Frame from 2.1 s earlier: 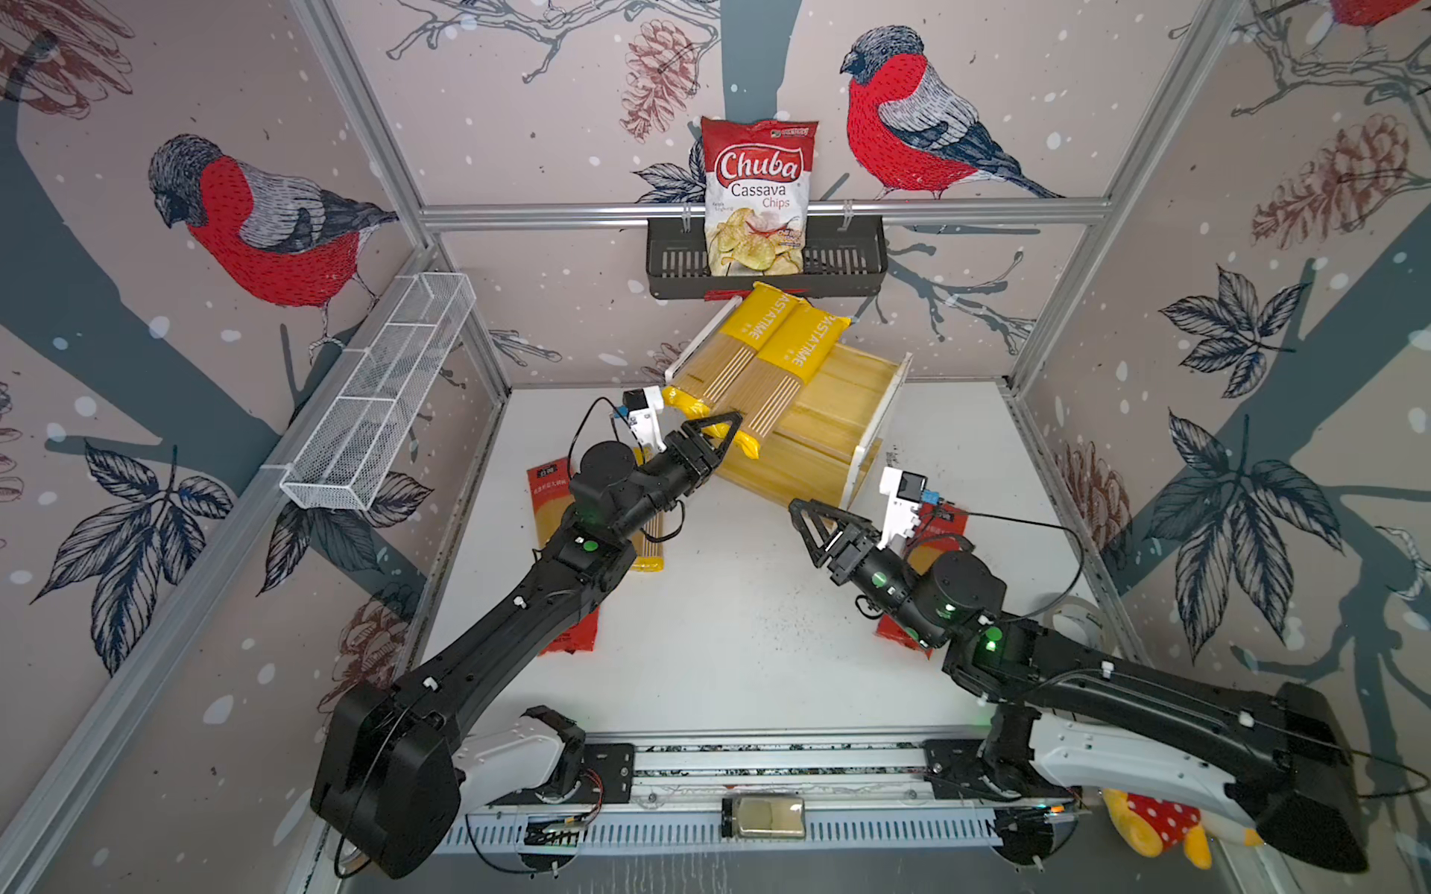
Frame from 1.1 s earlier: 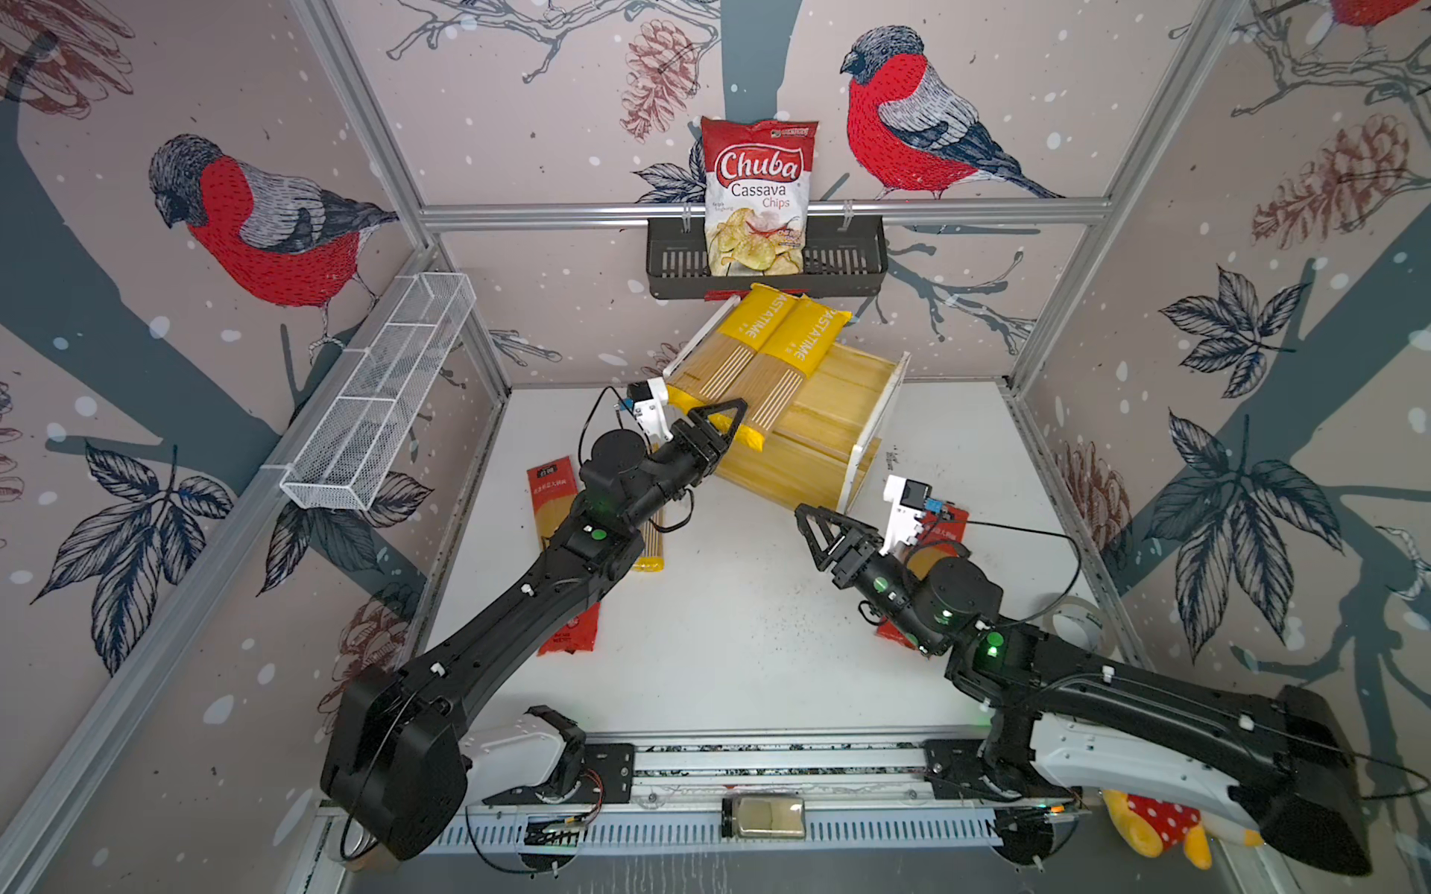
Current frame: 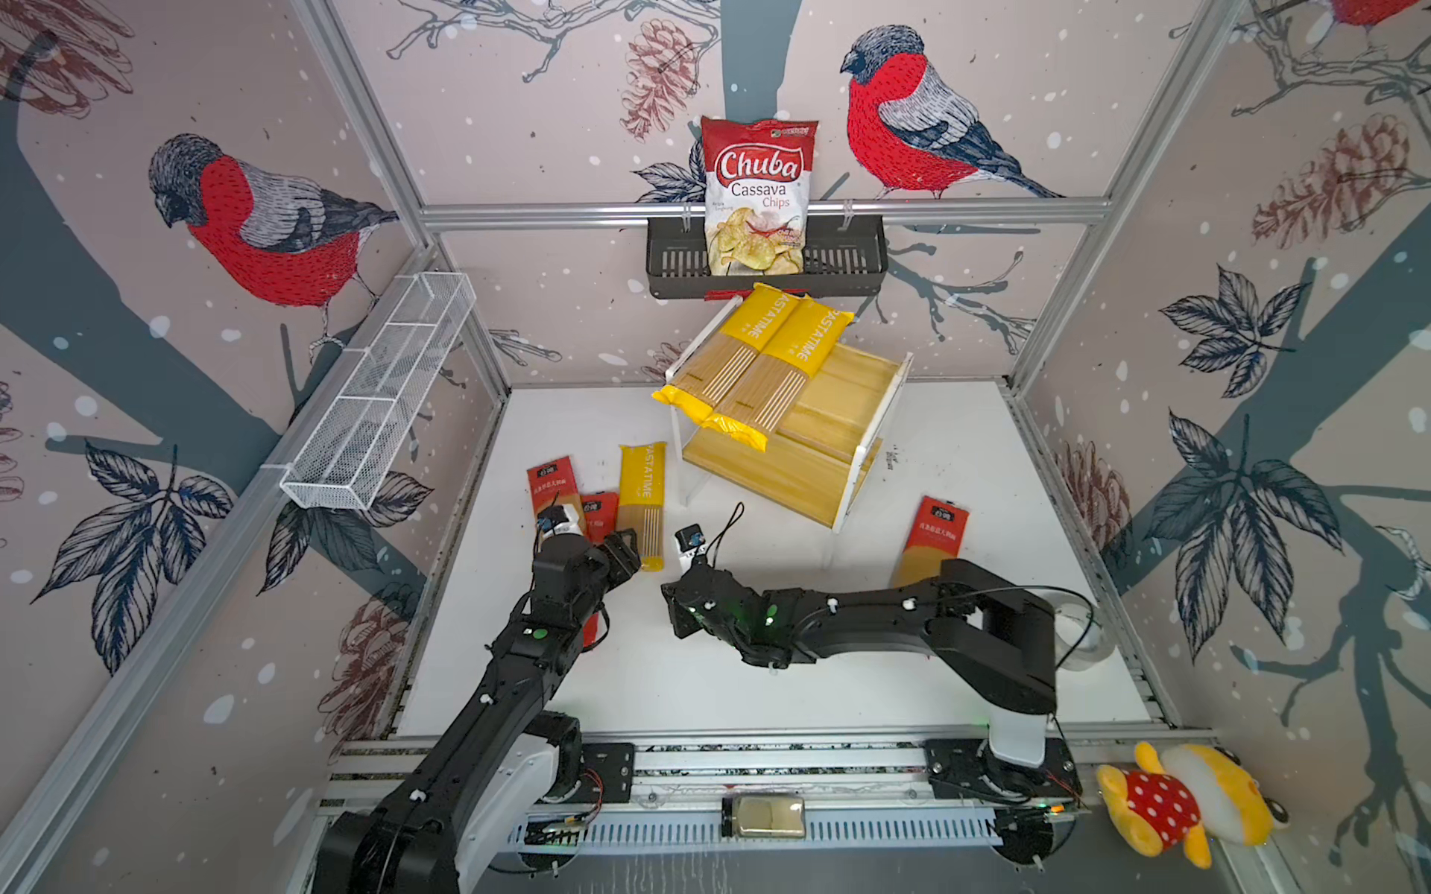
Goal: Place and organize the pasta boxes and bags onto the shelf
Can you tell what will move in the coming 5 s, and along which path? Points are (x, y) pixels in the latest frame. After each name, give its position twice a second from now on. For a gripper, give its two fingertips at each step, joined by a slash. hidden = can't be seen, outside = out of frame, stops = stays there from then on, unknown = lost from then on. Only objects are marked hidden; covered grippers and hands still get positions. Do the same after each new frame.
yellow spaghetti bag: (644, 507) (644, 507) (644, 510) (650, 536) (676, 586) (677, 586) (672, 586) (663, 587) (660, 586) (656, 564) (650, 521)
robot's left gripper: (606, 550)/(633, 533) (597, 547)/(622, 529) (595, 544)/(620, 526) (597, 544)/(622, 526) (627, 574)/(652, 557) (636, 600)/(659, 584) (645, 601)/(657, 592) (646, 596)/(650, 593) (632, 563)/(643, 556) (592, 502)/(615, 492) (532, 452)/(567, 441)
robot's right gripper: (661, 590)/(680, 581) (639, 576)/(665, 569) (641, 566)/(647, 565) (668, 596)/(670, 595) (708, 639)/(720, 631) (681, 590)/(702, 586) (666, 588)/(687, 586) (661, 588)/(671, 587) (661, 591)/(666, 590) (653, 576)/(659, 574) (651, 529)/(658, 526)

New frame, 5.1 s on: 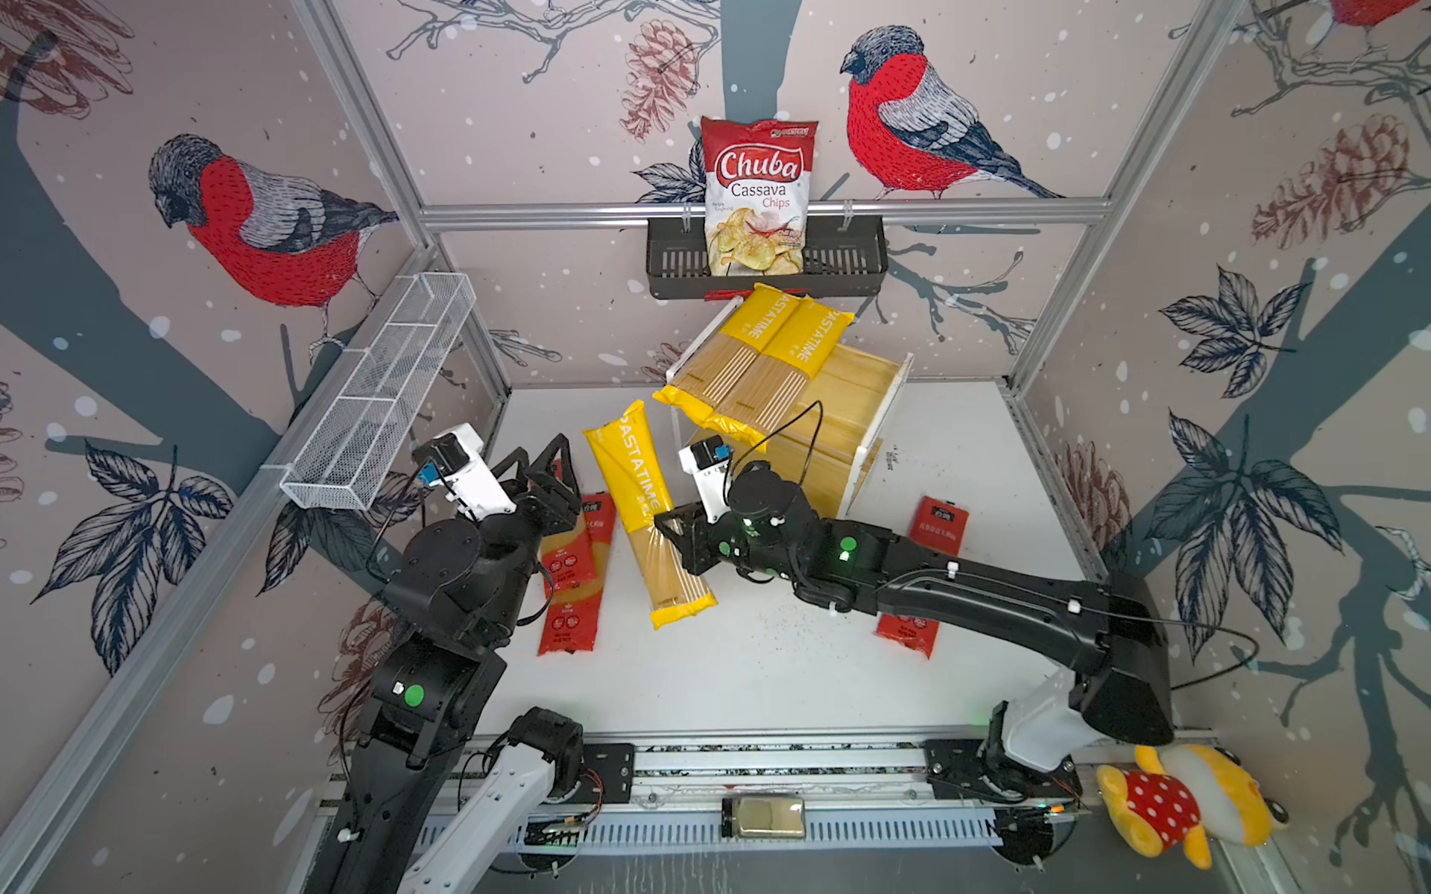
yellow spaghetti bag: (648, 512) (728, 424) (818, 387) (840, 378) (844, 381) (830, 391) (827, 383) (836, 389) (844, 394) (845, 398) (834, 400)
robot's left gripper: (528, 448)/(566, 437) (593, 438)/(634, 433) (725, 466)/(749, 467) (781, 453)/(798, 452) (794, 441)/(800, 439) (790, 443)/(795, 439) (792, 422)/(800, 410) (807, 443)/(813, 436) (828, 442)/(832, 436) (791, 452)/(812, 432) (719, 437)/(739, 420)
robot's right gripper: (655, 518)/(661, 515) (731, 420)/(736, 420) (818, 395)/(821, 399) (838, 389)/(840, 393) (853, 384)/(858, 392) (900, 380)/(909, 400) (909, 395)/(919, 416) (917, 402)/(927, 422) (920, 407)/(929, 427) (919, 414)/(928, 435) (838, 451)/(855, 466)

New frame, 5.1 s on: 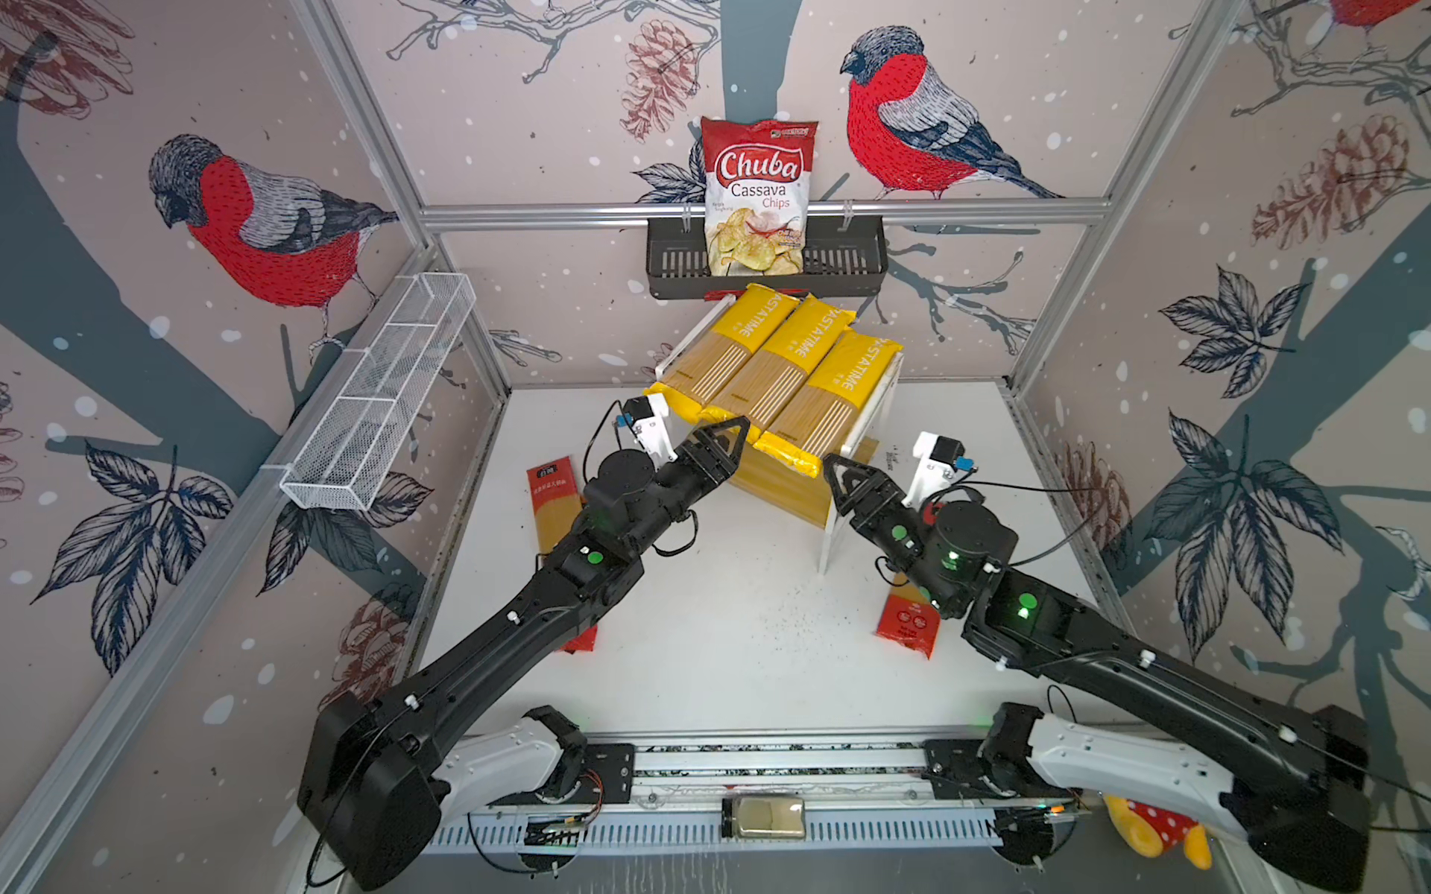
red spaghetti bag: (921, 577) (921, 577) (921, 577) (921, 577) (921, 577) (921, 577) (921, 577) (920, 576) (923, 573) (933, 555) (941, 525)
robot's left gripper: (727, 437)/(747, 421) (749, 425)/(760, 415) (752, 424)/(762, 414) (743, 426)/(761, 412) (747, 486)/(779, 494) (744, 543)/(779, 552) (743, 553)/(778, 560) (739, 549)/(775, 556) (737, 548)/(773, 554) stops
robot's right gripper: (827, 457)/(843, 472) (803, 454)/(817, 471) (822, 449)/(829, 458) (814, 464)/(829, 478) (862, 526)/(883, 539) (949, 542)/(975, 571) (940, 547)/(965, 575) (937, 539)/(951, 555) (942, 544)/(946, 548) (952, 511)/(954, 514) (957, 488)/(960, 489)

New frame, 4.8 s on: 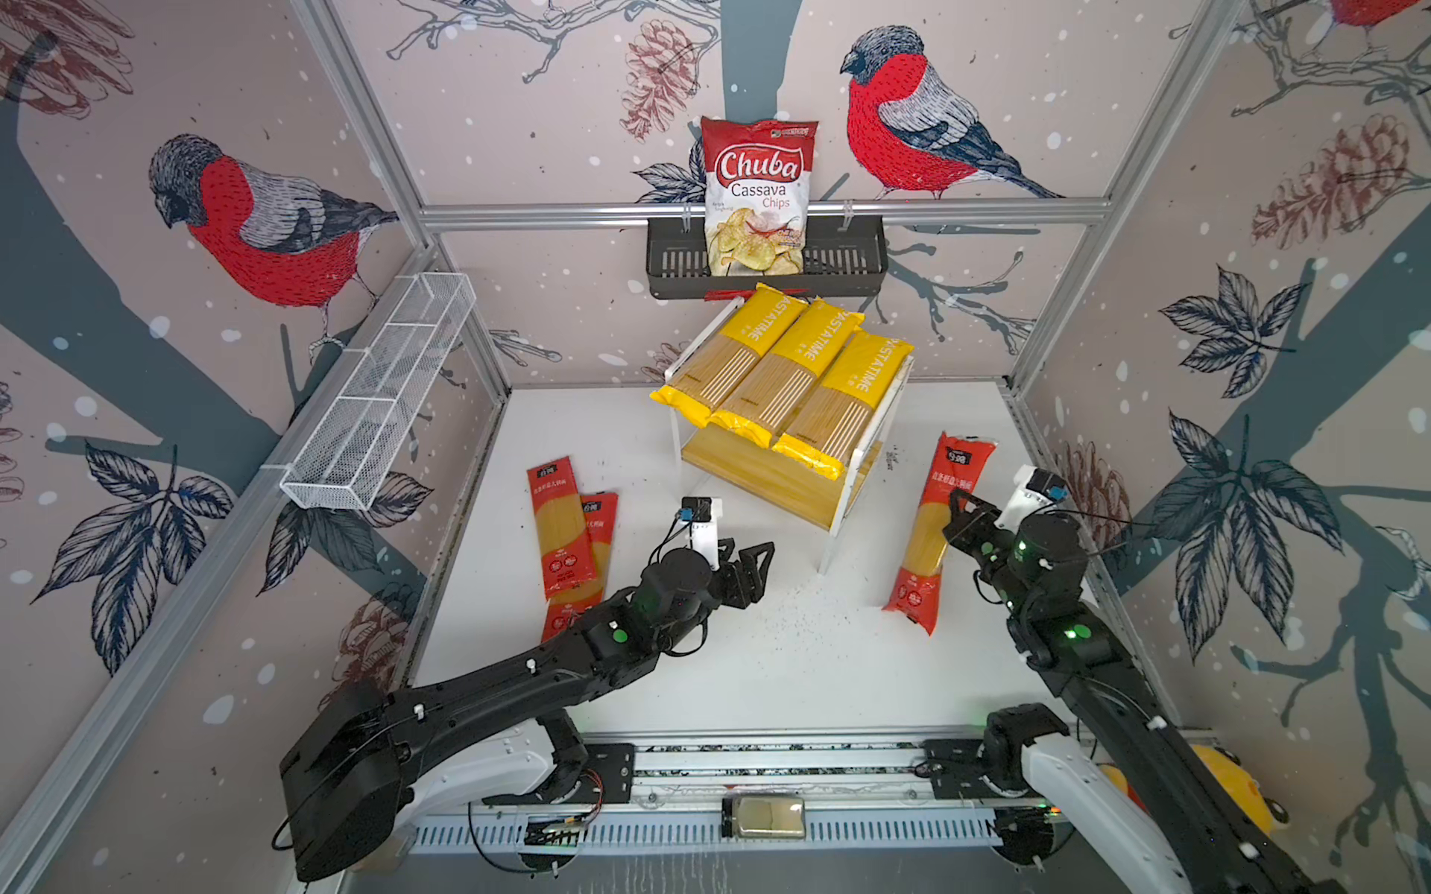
red spaghetti bag: (937, 532) (946, 515) (930, 490) (865, 498) (810, 499) (777, 502) (769, 504) (768, 508) (775, 517) (787, 529) (789, 527)
robot's left gripper: (735, 542)/(772, 546) (719, 526)/(755, 530) (719, 519)/(755, 524) (728, 497)/(765, 512) (748, 504)/(772, 539) (759, 505)/(777, 541) (775, 520)/(781, 543) (777, 527)/(781, 540) (780, 538)/(782, 548) (792, 551)/(793, 562) (791, 547)/(794, 559)
robot's right gripper: (954, 491)/(956, 492) (967, 479)/(970, 480) (953, 454)/(955, 454) (886, 461)/(887, 460) (817, 467)/(818, 466) (783, 470)/(784, 468) (775, 476)/(775, 474) (784, 472)/(787, 465) (802, 486)/(817, 458) (764, 507)/(774, 477) (766, 503)/(769, 489)

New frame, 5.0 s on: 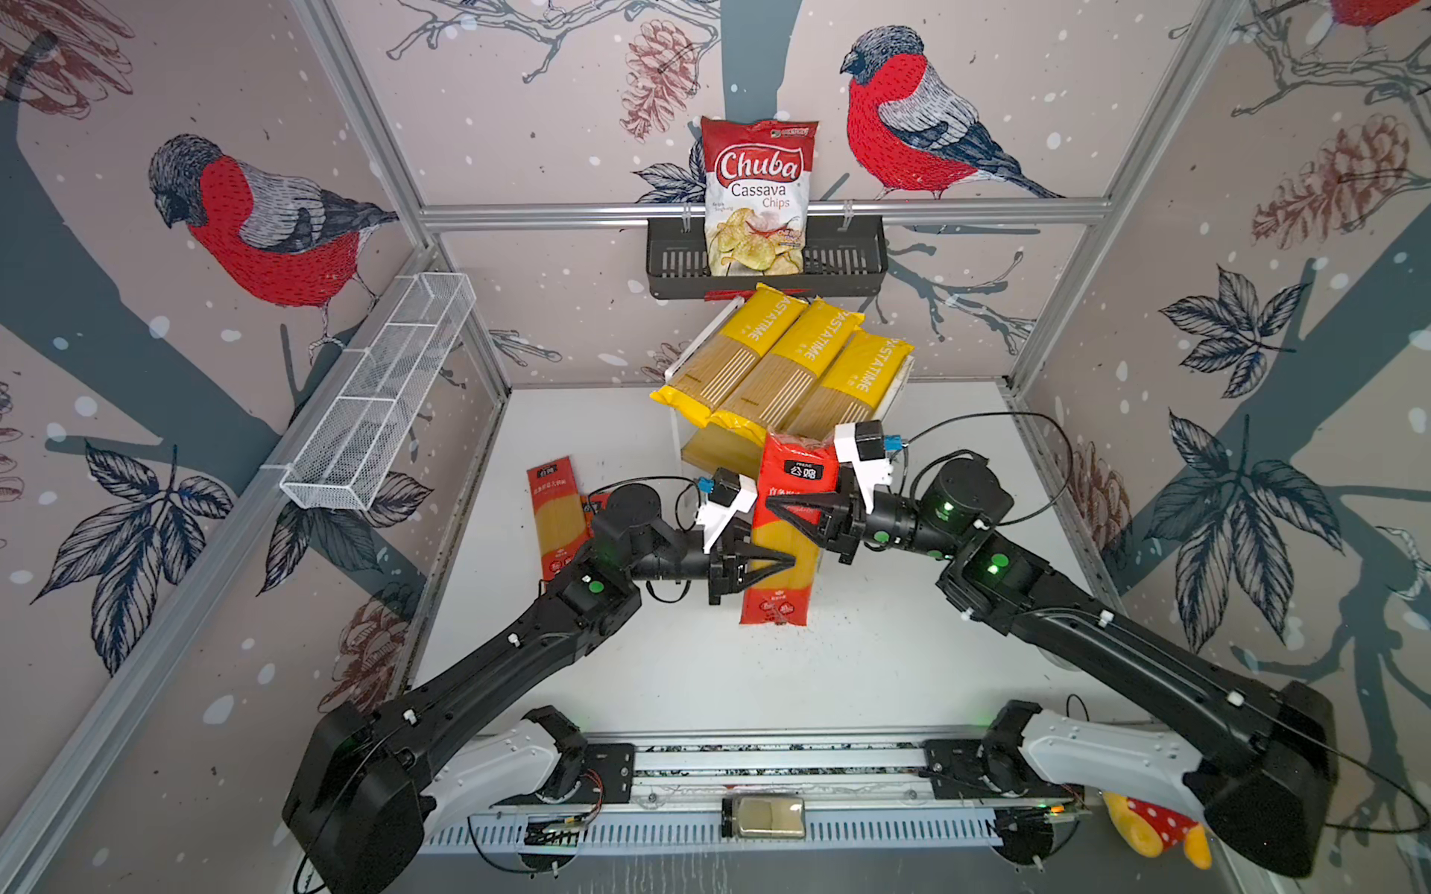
red spaghetti bag: (789, 527) (769, 524) (749, 521) (719, 542) (710, 552) (716, 544) (716, 534) (711, 530) (703, 525) (692, 517) (682, 510)
robot's left gripper: (791, 547)/(794, 559) (750, 507)/(765, 539) (649, 511)/(672, 510) (620, 539)/(635, 526) (596, 555)/(624, 531) (607, 563)/(631, 536) (637, 554)/(646, 533) (650, 548)/(653, 540) (654, 545)/(655, 541) (655, 539)/(656, 535) (638, 524)/(638, 519)
robot's right gripper: (766, 503)/(769, 489) (771, 487)/(776, 478) (755, 471)/(764, 468) (740, 496)/(750, 499) (741, 506)/(747, 513) (746, 503)/(749, 510) (755, 487)/(758, 494) (748, 482)/(750, 489) (742, 480)/(744, 487) (745, 477)/(748, 493) (742, 500)/(745, 517)

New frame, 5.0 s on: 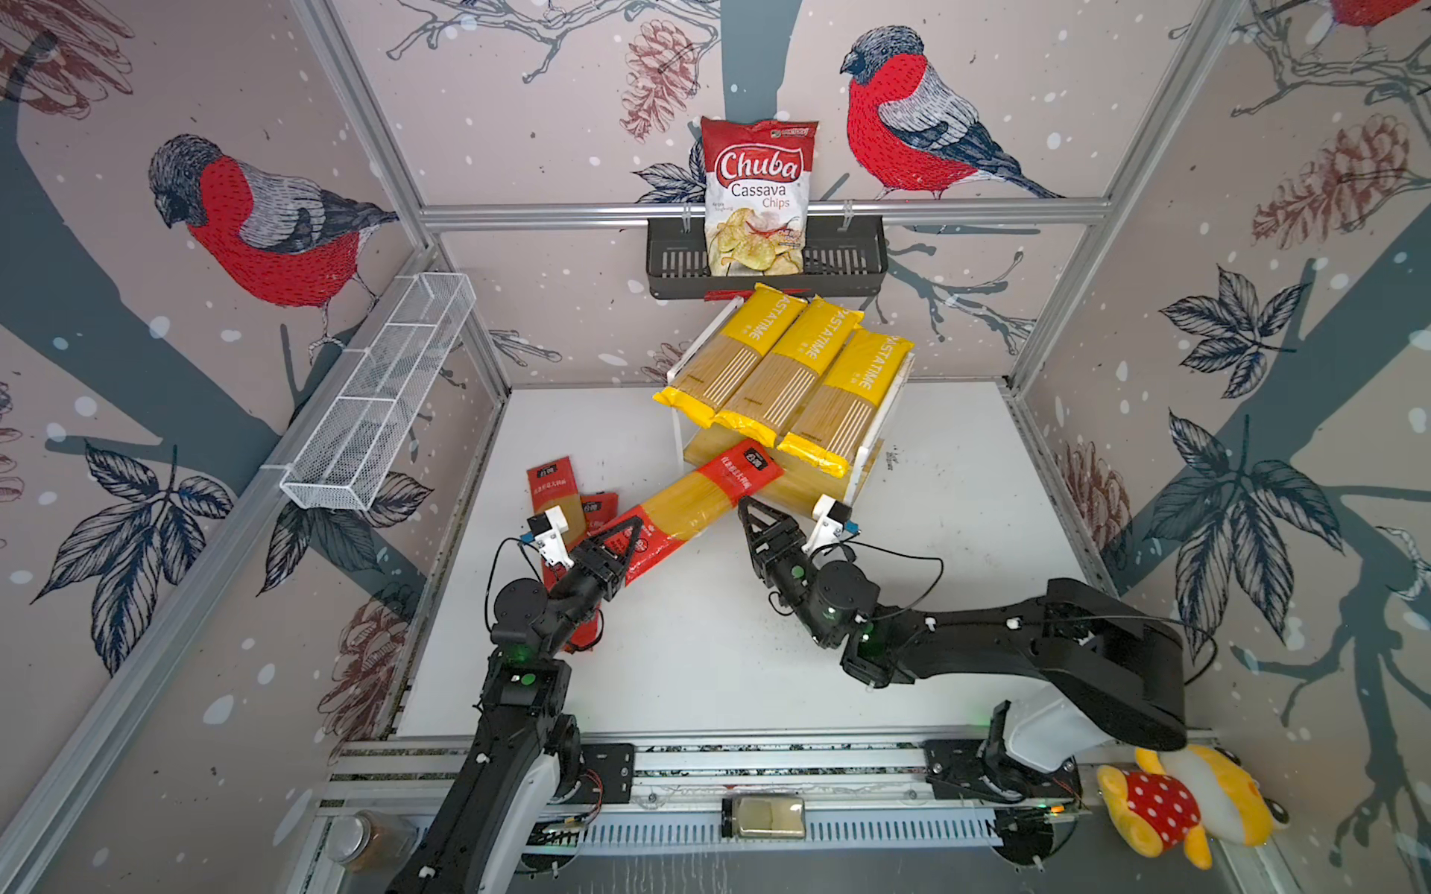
red spaghetti bag: (682, 510) (693, 500) (713, 475) (727, 449) (732, 447) (732, 456) (731, 462) (740, 446) (751, 425) stops
robot's left gripper: (638, 524)/(638, 519) (651, 504)/(652, 499) (683, 494)/(685, 488) (695, 473)/(698, 466) (699, 474)/(707, 457) (695, 500)/(704, 481) (702, 505)/(704, 499) (719, 476)/(720, 474) (699, 472)/(706, 453) (709, 502)/(718, 483) (726, 487)/(731, 477)
robot's right gripper: (742, 500)/(745, 517) (753, 523)/(761, 534) (797, 538)/(807, 550) stops

